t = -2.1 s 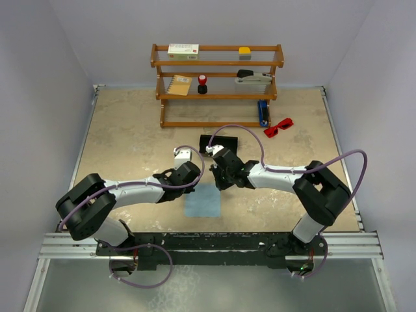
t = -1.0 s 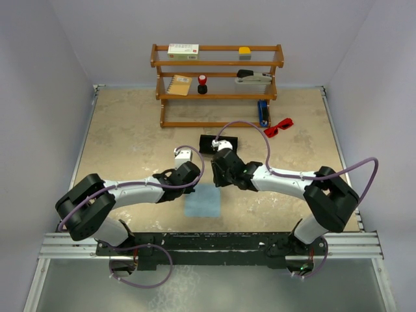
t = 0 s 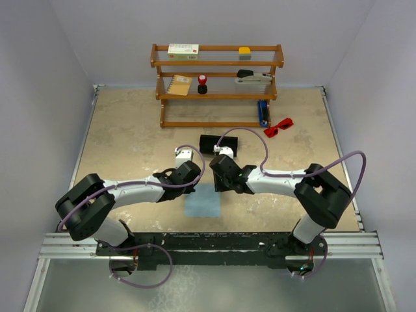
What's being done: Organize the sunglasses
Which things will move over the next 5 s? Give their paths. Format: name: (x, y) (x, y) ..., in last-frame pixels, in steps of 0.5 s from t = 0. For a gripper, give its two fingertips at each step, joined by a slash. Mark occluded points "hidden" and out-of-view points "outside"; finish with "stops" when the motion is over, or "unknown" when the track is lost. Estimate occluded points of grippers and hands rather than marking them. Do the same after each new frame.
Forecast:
robot's right gripper: (216, 185)/(220, 185) (215, 185)/(218, 185) (217, 185)/(217, 185) (217, 185)/(217, 185) (216, 186)/(216, 186) (216, 185)/(216, 185) (218, 186)/(218, 186) (217, 187)/(217, 187) (217, 189)/(217, 189) (216, 192)/(216, 192) (216, 193)/(216, 193)

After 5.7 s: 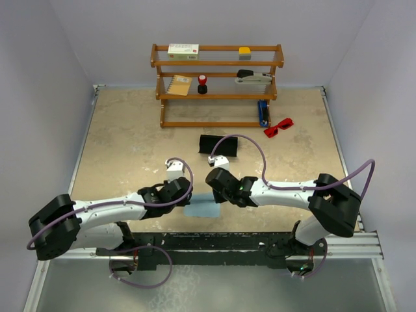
robot's left gripper: (186, 195)/(187, 195) (186, 196)/(186, 196) (185, 198)/(186, 198) (186, 198)/(186, 198) (185, 199)/(186, 199) (185, 201)/(186, 201) (185, 202)/(186, 202) (186, 202)/(186, 202) (186, 203)/(187, 203) stops
robot's right gripper: (216, 194)/(216, 194) (216, 194)/(216, 194) (216, 197)/(216, 197) (215, 198)/(215, 198) (216, 200)/(216, 200) (216, 203)/(216, 203) (216, 204)/(216, 204) (216, 205)/(217, 204) (214, 206)/(216, 206) (213, 210)/(215, 209) (215, 213)/(217, 212)

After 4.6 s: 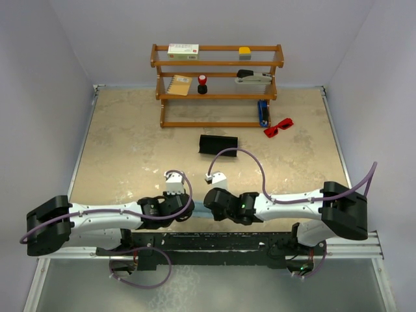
robot's right gripper: (212, 211)/(215, 210) (215, 214)/(217, 213) (215, 214)/(217, 213) (216, 215)/(218, 215) (217, 214)/(219, 214) (220, 213)/(224, 212) (221, 212)/(225, 210) (225, 212)/(230, 210) (224, 214)/(229, 212) (216, 213)/(222, 212) (213, 213)/(219, 212)

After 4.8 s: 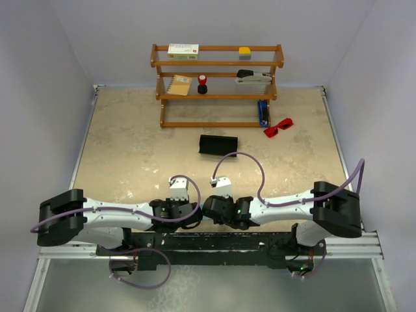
robot's right gripper: (215, 214)/(220, 212) (212, 212)/(217, 211) (211, 213)/(214, 212) (211, 213)/(216, 212) (207, 211)/(214, 209) (208, 211)/(215, 210) (209, 213)/(216, 212) stops

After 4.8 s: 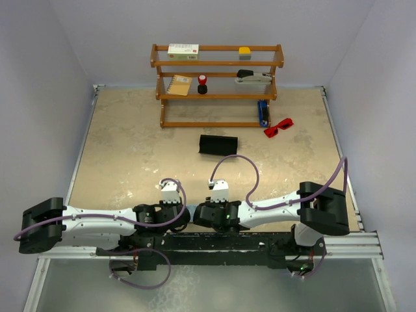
light blue cleaning cloth: (194, 214) (193, 214) (193, 214) (197, 212) (205, 202) (211, 185) (214, 168) (213, 151) (214, 144) (216, 140) (216, 138)
robot's left gripper: (185, 213)/(185, 213) (185, 214)/(185, 214) (185, 214)/(185, 214) (189, 210)/(190, 210) (192, 202)/(193, 202) (201, 183)/(201, 182) (202, 163)/(202, 163) (201, 147)/(201, 147) (202, 140)/(203, 140) (205, 137)/(205, 137) (205, 135)/(205, 135)
robot's right gripper: (211, 214)/(217, 214) (212, 214)/(214, 214) (212, 214)/(212, 214) (213, 215)/(213, 215) (220, 200)/(220, 200) (227, 184)/(227, 184) (225, 166)/(225, 166) (224, 150)/(224, 150) (227, 144)/(227, 144) (229, 139)/(229, 139) (230, 137)/(230, 137)

